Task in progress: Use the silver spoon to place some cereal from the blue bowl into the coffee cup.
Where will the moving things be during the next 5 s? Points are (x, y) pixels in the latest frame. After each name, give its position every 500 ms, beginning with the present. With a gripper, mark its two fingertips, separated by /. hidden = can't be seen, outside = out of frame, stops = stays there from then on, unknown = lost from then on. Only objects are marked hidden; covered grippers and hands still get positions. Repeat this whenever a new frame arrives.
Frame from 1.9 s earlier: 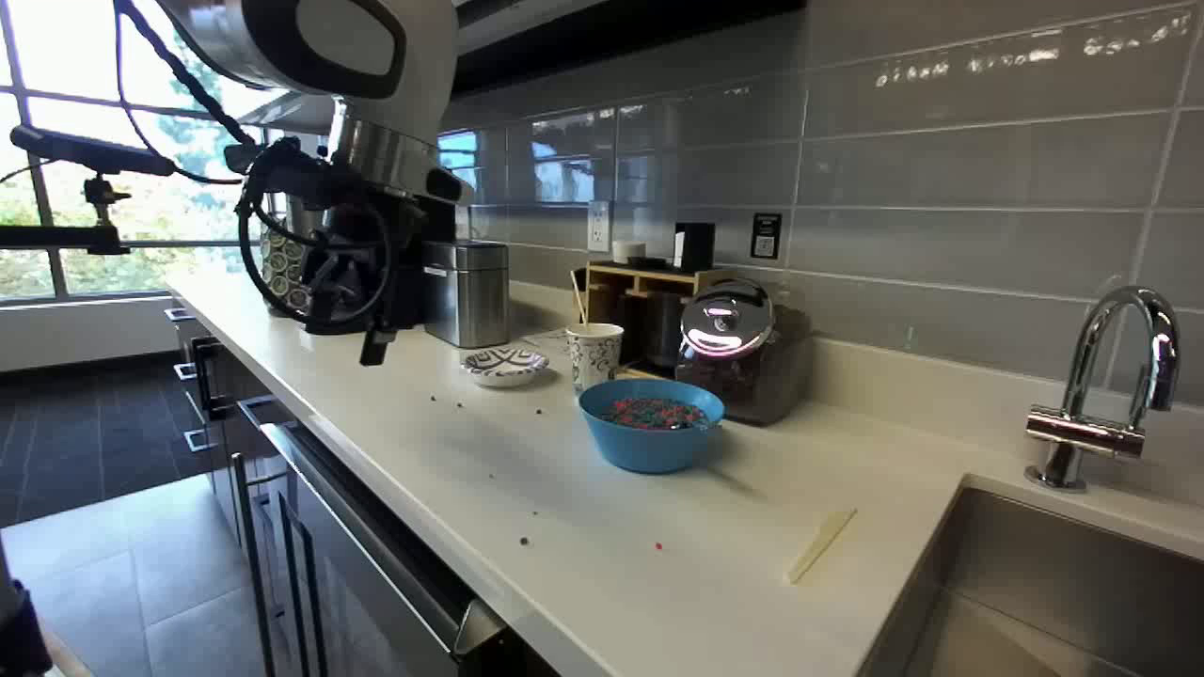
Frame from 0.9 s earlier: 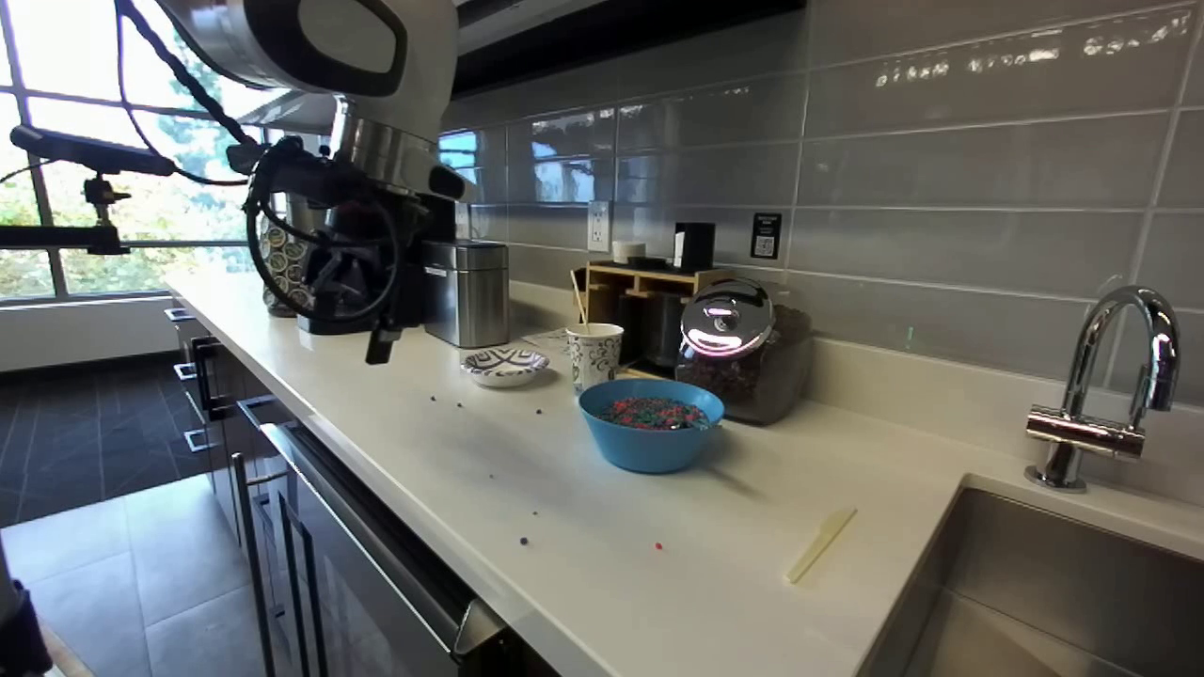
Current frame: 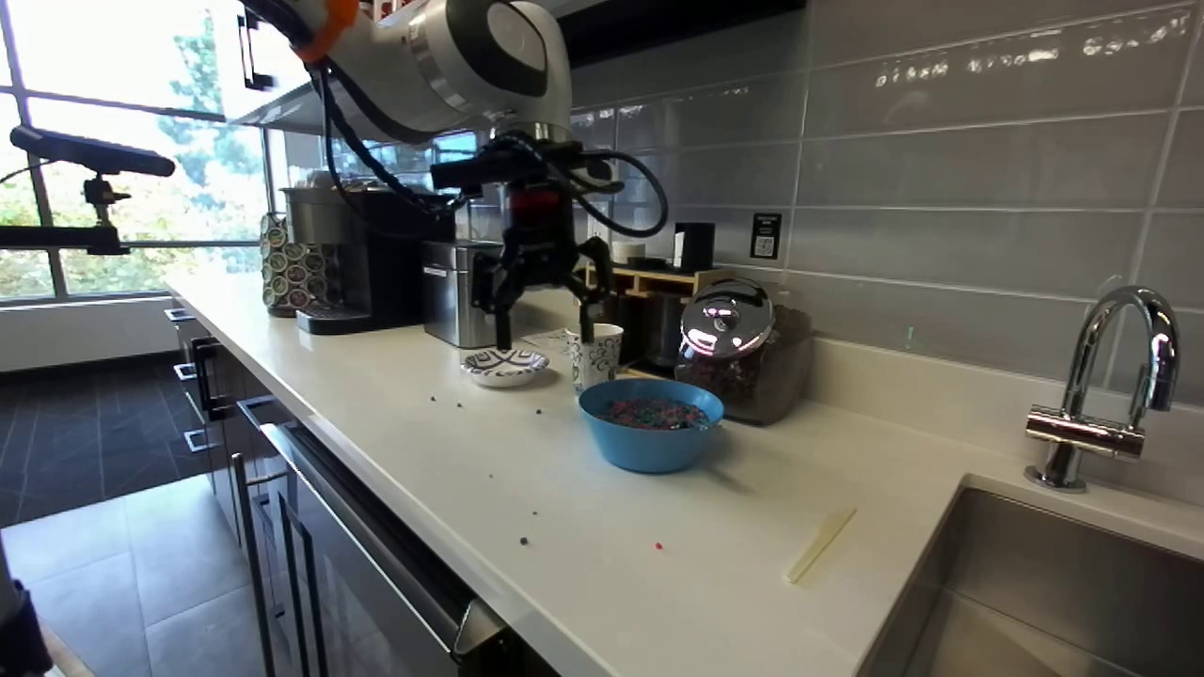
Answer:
gripper: (589, 342)/(511, 349) (629, 350)/(553, 359) (648, 352)/(571, 361) (683, 372)/(607, 382) (703, 392)/(643, 400) (703, 412)/(660, 417) (699, 421)/(665, 425) (694, 423)/(676, 425) (694, 425)/(680, 427) stops

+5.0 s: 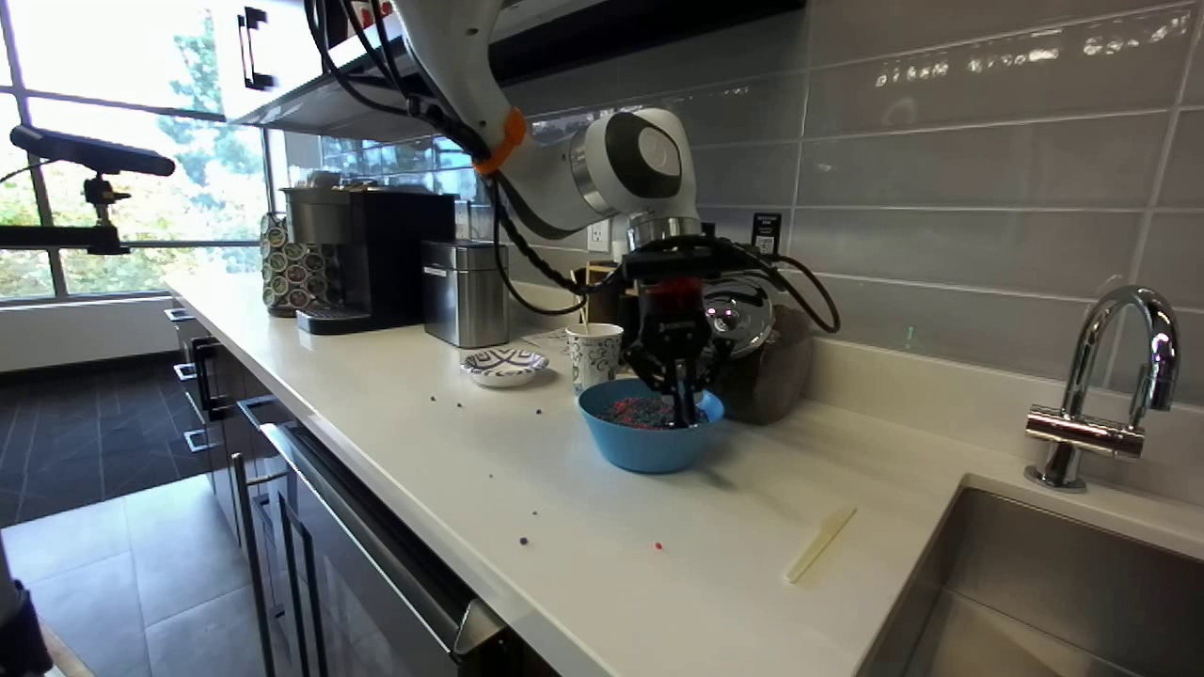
silver spoon: (674, 419) (673, 417) (672, 410) (664, 386) (657, 361) (631, 342) (607, 325) (594, 314) stops
gripper: (690, 424)/(686, 424) (691, 426)/(686, 426) (686, 415)/(681, 415) (680, 395)/(675, 395) (672, 365)/(667, 365) (647, 340)/(643, 341) (619, 331)/(615, 331) (606, 317)/(602, 318) stops

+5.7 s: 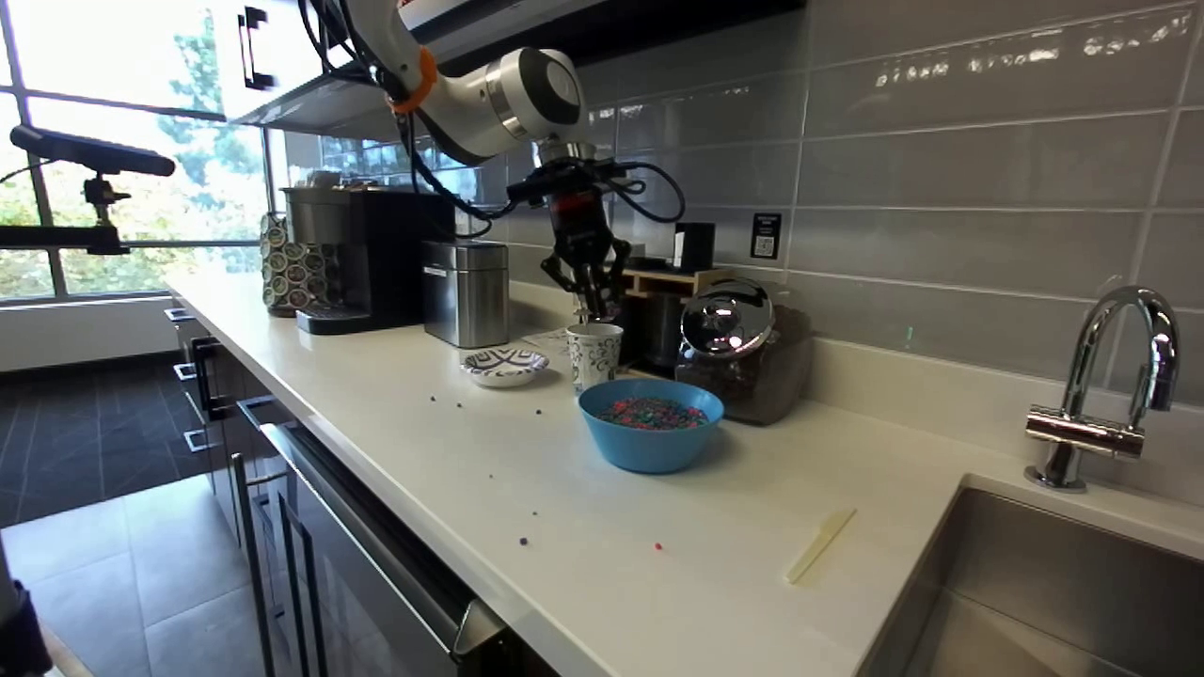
gripper: (604, 315)/(600, 316) (605, 315)/(602, 317) (607, 314)/(603, 316) (605, 314)/(602, 315) (608, 312)/(605, 313) (612, 308)/(609, 310) (611, 306)/(608, 308) (612, 304)/(610, 306) (616, 299)/(613, 302) (616, 296)/(614, 299) (620, 288)/(618, 291)

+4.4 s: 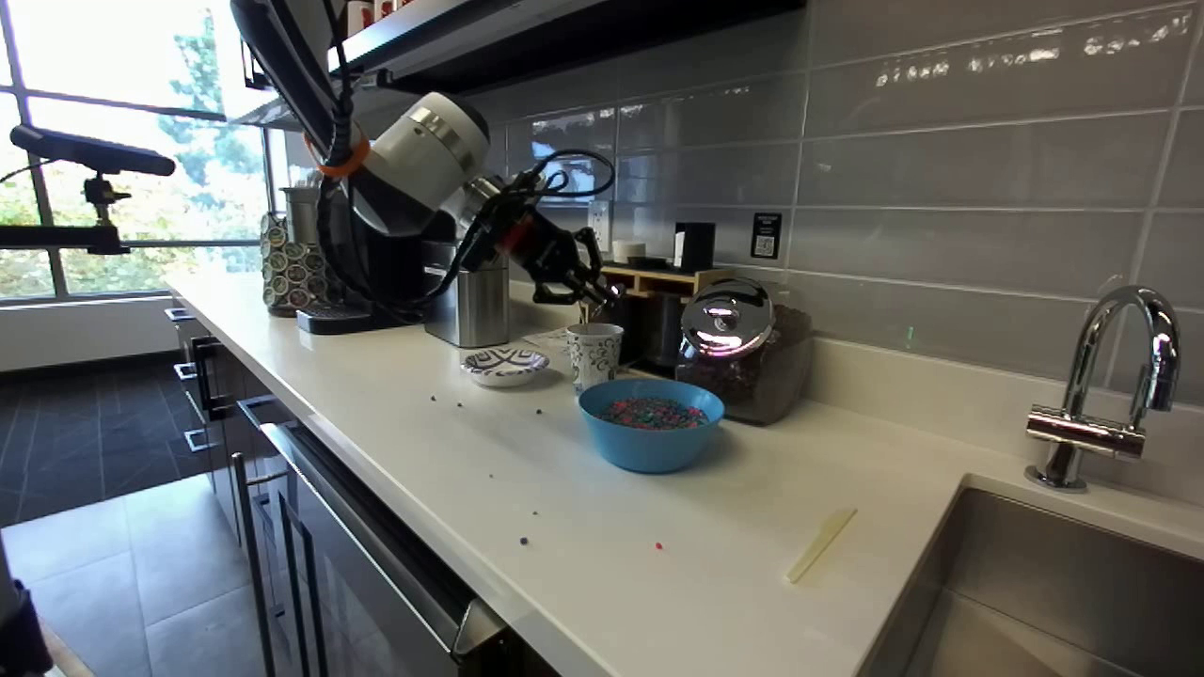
silver spoon: (604, 305) (609, 298) (616, 298) (642, 302) (661, 345) (659, 387) (655, 408) (648, 412) stops
gripper: (615, 299)/(613, 302) (621, 287)/(619, 290) (625, 290)/(623, 293) (650, 286)/(646, 289) (669, 330)/(665, 333) (667, 372)/(663, 375) (666, 393)/(662, 395) (660, 400)/(656, 403) (653, 408)/(648, 410) (654, 418)/(650, 420) (661, 422)/(646, 428)

